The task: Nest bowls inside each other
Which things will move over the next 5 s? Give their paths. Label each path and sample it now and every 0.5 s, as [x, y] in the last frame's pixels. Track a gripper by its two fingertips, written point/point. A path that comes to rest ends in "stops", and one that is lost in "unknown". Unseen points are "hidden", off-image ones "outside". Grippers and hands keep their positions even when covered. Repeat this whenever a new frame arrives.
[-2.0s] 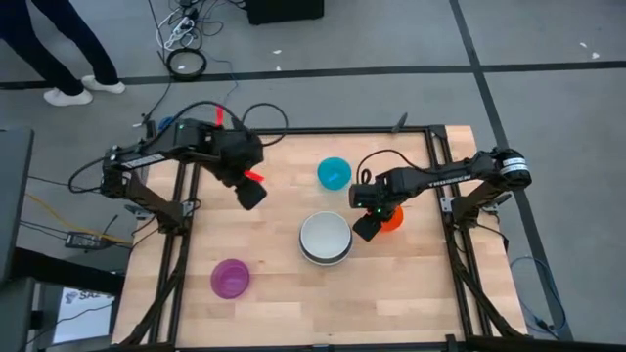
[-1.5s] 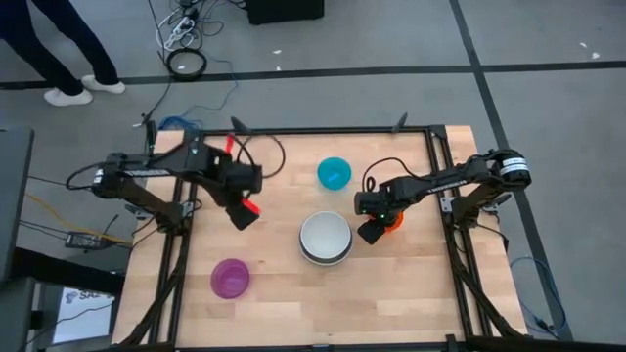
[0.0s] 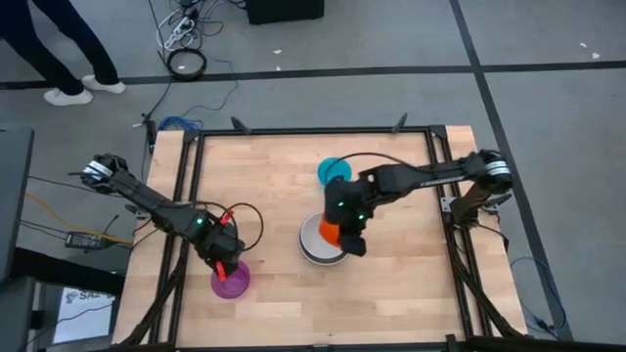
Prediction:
orange bowl: [337, 229] [328, 234] stops
purple bowl: [230, 279] [230, 279] [230, 279] [242, 275] [279, 234] [317, 233] [325, 236] stops
robot's left gripper: [213, 259]/[217, 264] [219, 263]/[224, 268] [218, 269]/[224, 275] [232, 271]/[233, 271] [263, 220]/[263, 220] [310, 222]/[311, 223] [308, 221]/[312, 226] [297, 203]/[302, 208] [278, 190]/[283, 196] stops
robot's right gripper: [338, 244]/[338, 244] [333, 252]/[333, 246] [332, 252]/[333, 243] [332, 252]/[334, 242] [348, 219]/[353, 209] [355, 198]/[362, 190] [354, 198]/[361, 190] [346, 179]/[353, 171] [339, 185]/[346, 178] [328, 190]/[334, 184] [329, 196]/[334, 190]

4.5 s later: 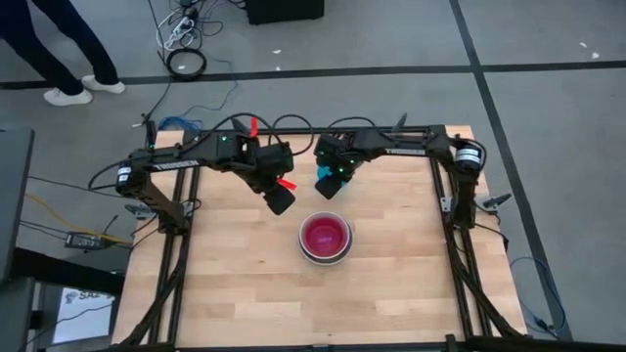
blue bowl: [334, 173] [335, 175] [343, 174] [335, 185] [330, 205] [325, 226] [322, 234] stops
robot's left gripper: [276, 190]/[281, 196] [276, 189]/[281, 195] [276, 188]/[281, 193] [274, 183]/[279, 189] [275, 180]/[280, 186] [275, 180]/[280, 186] [275, 180]/[280, 186] [264, 157]/[268, 163] [189, 110]/[184, 121] [144, 122]/[137, 136] [181, 160]/[175, 170]
robot's right gripper: [328, 190]/[334, 184] [329, 196]/[334, 190] [334, 185]/[334, 185] [330, 196]/[330, 196] [329, 233]/[329, 233] [325, 240]/[325, 240] [325, 244]/[327, 237] [322, 207]/[324, 199] [422, 120]/[418, 110] [497, 115]/[491, 104] [487, 139]/[482, 129]

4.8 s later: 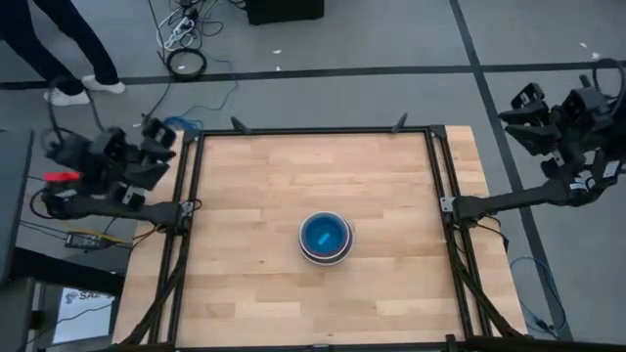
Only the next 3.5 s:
robot's left gripper: [172, 152]/[167, 163] [217, 186]/[212, 196] [228, 196]/[223, 204] [238, 202]/[234, 209] [246, 209]/[243, 216] stops
robot's right gripper: [502, 127]/[497, 116] [450, 164]/[446, 156] [427, 176]/[422, 170] [421, 194]/[416, 187] [396, 222]/[393, 215] [393, 217]/[390, 209] stops

